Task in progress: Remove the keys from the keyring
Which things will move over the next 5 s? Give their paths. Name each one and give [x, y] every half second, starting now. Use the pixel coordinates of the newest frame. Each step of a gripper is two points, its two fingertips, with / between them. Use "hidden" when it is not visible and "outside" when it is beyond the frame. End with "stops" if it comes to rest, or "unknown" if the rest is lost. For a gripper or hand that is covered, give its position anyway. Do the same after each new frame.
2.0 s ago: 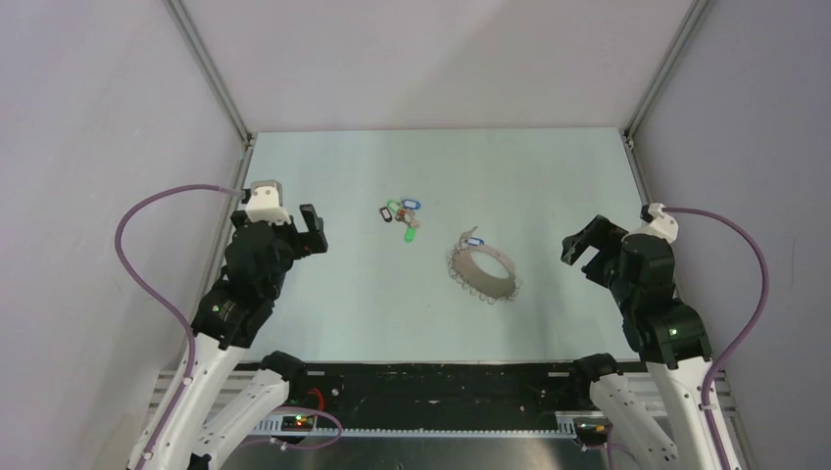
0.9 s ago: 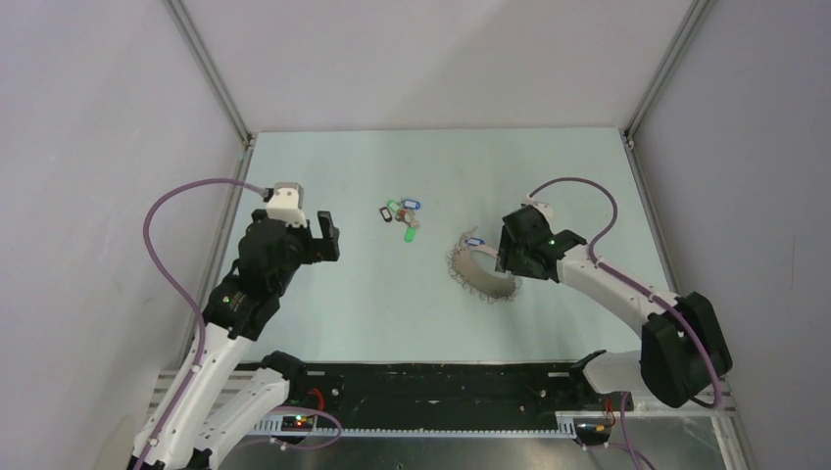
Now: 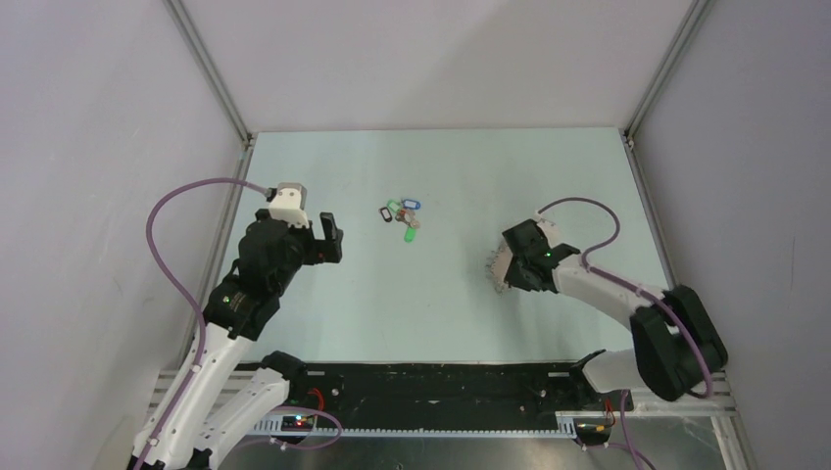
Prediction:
metal keyring plate with small rings: [505, 266] [516, 266] [506, 277] [501, 274] [491, 271] [482, 266] [471, 269] [467, 268] [465, 276] [476, 245] [479, 204]
key with blue tag: hidden hidden [507, 297] [510, 297] [493, 296] [488, 276] [466, 284] [464, 287] [462, 319] [481, 298] [467, 254]
key with yellow tag: hidden hidden [494, 308] [498, 300] [491, 302] [493, 293] [460, 289] [472, 289] [451, 319] [471, 295] [454, 251]
robot's left gripper: [299, 229]/[340, 231] [351, 236]/[386, 245] [414, 240]/[440, 267] [447, 249]/[469, 285] [472, 239]/[493, 275] [481, 249]/[489, 266] [469, 271]/[469, 271] [462, 262]/[462, 262] [454, 253]/[457, 273] [406, 231]/[430, 268] [428, 229]/[453, 261]
robot's right gripper: [513, 280]/[513, 280] [520, 257]/[520, 257] [512, 254]/[512, 254] [505, 245]/[505, 245] [498, 248]/[498, 248] [497, 248]/[497, 248] [493, 247]/[523, 243] [480, 275]/[498, 240] [468, 270]/[468, 270] [485, 236]/[485, 236] [494, 192]/[494, 192]

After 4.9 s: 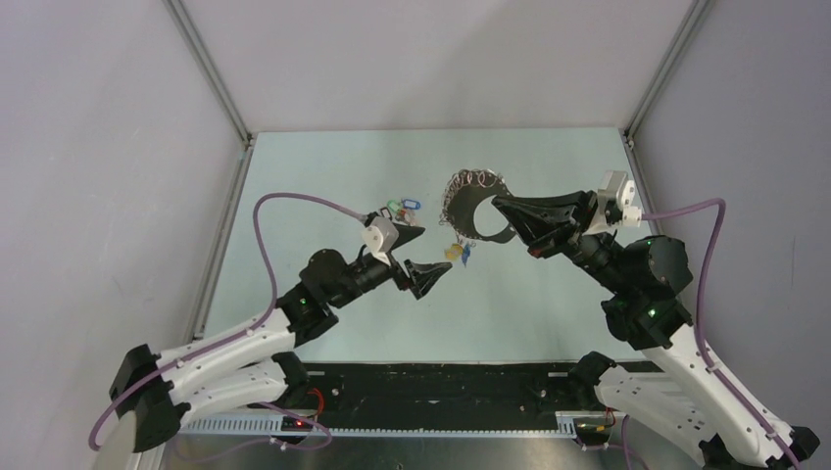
metal keyring plate with small rings: [479, 205] [478, 193] [482, 186] [504, 219] hidden hidden [430, 230] hidden [434, 278] [450, 269] [429, 269]
key with blue tag: [466, 254] [474, 249] [473, 240] [468, 249] hidden hidden [444, 229] hidden hidden [461, 262] hidden
key with yellow tag: [453, 252] [463, 245] [464, 235] [459, 237] hidden hidden hidden hidden hidden hidden hidden
robot's left gripper: [426, 230]/[450, 262] [451, 218]/[472, 254] [467, 215]/[480, 238] [468, 231]/[468, 231] [428, 234]/[428, 234] [401, 239]/[401, 239] [418, 230]/[418, 230] [429, 241]/[429, 241] [427, 243]/[427, 243] stops
robot's right gripper: [494, 196]/[494, 196] [494, 180]/[494, 180] [500, 173]/[500, 173] [524, 183]/[537, 175] [507, 240]/[536, 221] [471, 263]/[485, 239] [462, 267]/[473, 241] [449, 262]/[452, 249] [433, 265]/[436, 253] [430, 259]/[433, 248] [436, 252]/[436, 252]

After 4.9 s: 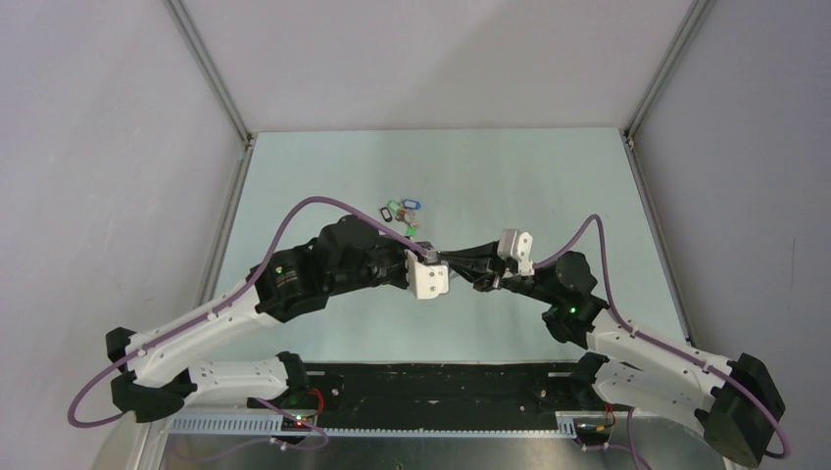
metal keyring plate with small rings: [431, 269] [413, 270] [453, 268] [447, 279] [443, 275] [441, 277] [447, 285] [444, 282] [439, 282] stops
robot's left gripper: [431, 248]/[431, 248] [433, 251]/[433, 251] [434, 252]/[434, 252] [429, 261]/[429, 261] [435, 267]/[435, 267] stops
robot's right gripper: [436, 252]/[436, 252] [441, 255]/[441, 255] [441, 255]/[441, 255] [444, 255]/[444, 255] [450, 257]/[450, 257] [451, 262]/[451, 262] [449, 269]/[456, 257] [449, 270]/[455, 258] [436, 265]/[441, 255] [438, 258]/[438, 258] [443, 256]/[443, 256]

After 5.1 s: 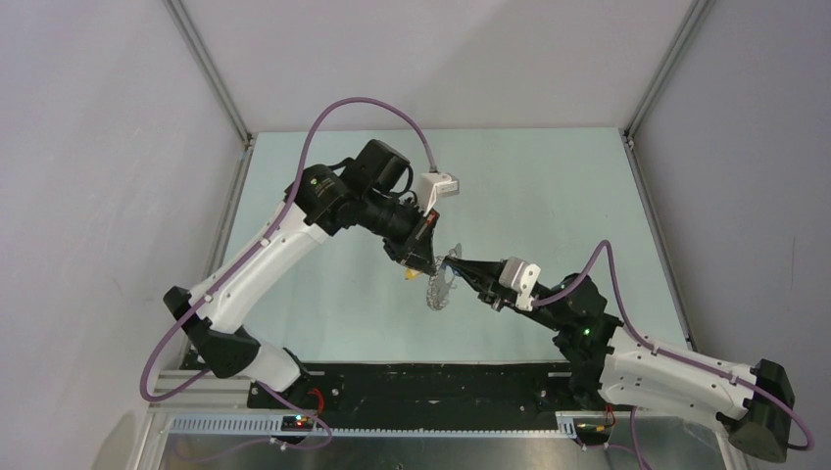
key with blue tag: [448, 269] [456, 273] [457, 264] [464, 273] [460, 275] [457, 273] [453, 273] stops
key with yellow tag: [412, 273] [445, 262] [448, 255] [443, 259] [441, 265] [445, 264] [453, 255] [447, 268] [440, 268] [439, 277] [440, 276]
robot's left gripper: [434, 271]/[434, 271] [426, 261]/[439, 276] [405, 242]/[417, 272] [418, 237]/[420, 266] [431, 243]/[431, 262] [440, 251]/[439, 265] [445, 266]/[445, 266] [449, 268]/[449, 269] [434, 255]/[432, 285] [441, 254]/[440, 273] [447, 261]/[446, 265]

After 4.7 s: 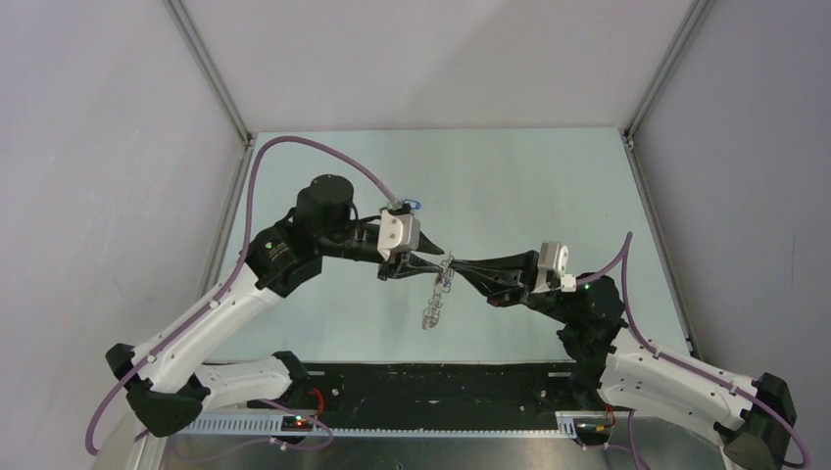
robot's left gripper: [444, 255]/[443, 269] [447, 263]/[447, 263] [444, 262]/[444, 262] [436, 261]/[436, 261] [432, 272]/[432, 272] [433, 275]/[433, 275] [434, 271]/[434, 273] [436, 274]/[436, 276] [431, 267]/[431, 276] [427, 259]/[428, 271] [430, 264]/[430, 280]
robot's right gripper: [451, 261]/[451, 261] [451, 260]/[451, 260] [459, 265]/[467, 247] [453, 260]/[458, 245] [436, 271]/[438, 262] [433, 270]/[433, 270] [437, 266]/[437, 266] [441, 258]/[441, 258] stops

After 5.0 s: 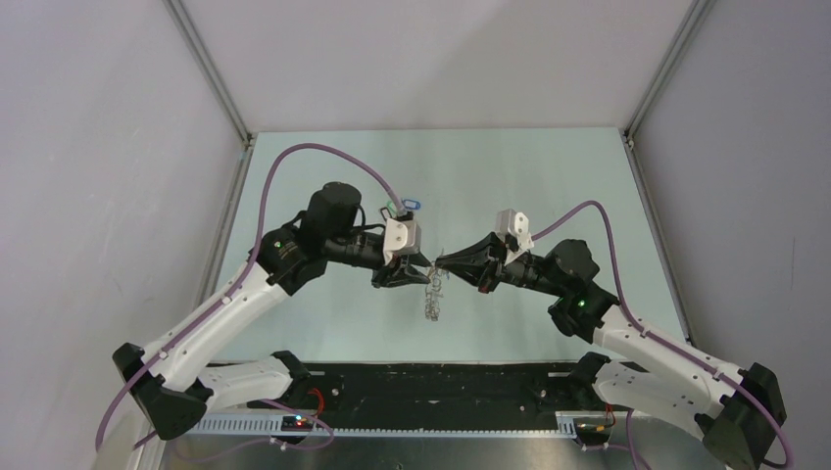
robot's right gripper: [436, 260]/[436, 260] [432, 263]/[432, 263] [430, 258]/[430, 258] [431, 258]/[431, 258] [431, 259]/[431, 259] [430, 260]/[430, 260] [440, 267]/[440, 267] [444, 278]/[446, 271] [438, 275]/[441, 264] [436, 273]/[436, 273] [441, 269]/[441, 269]

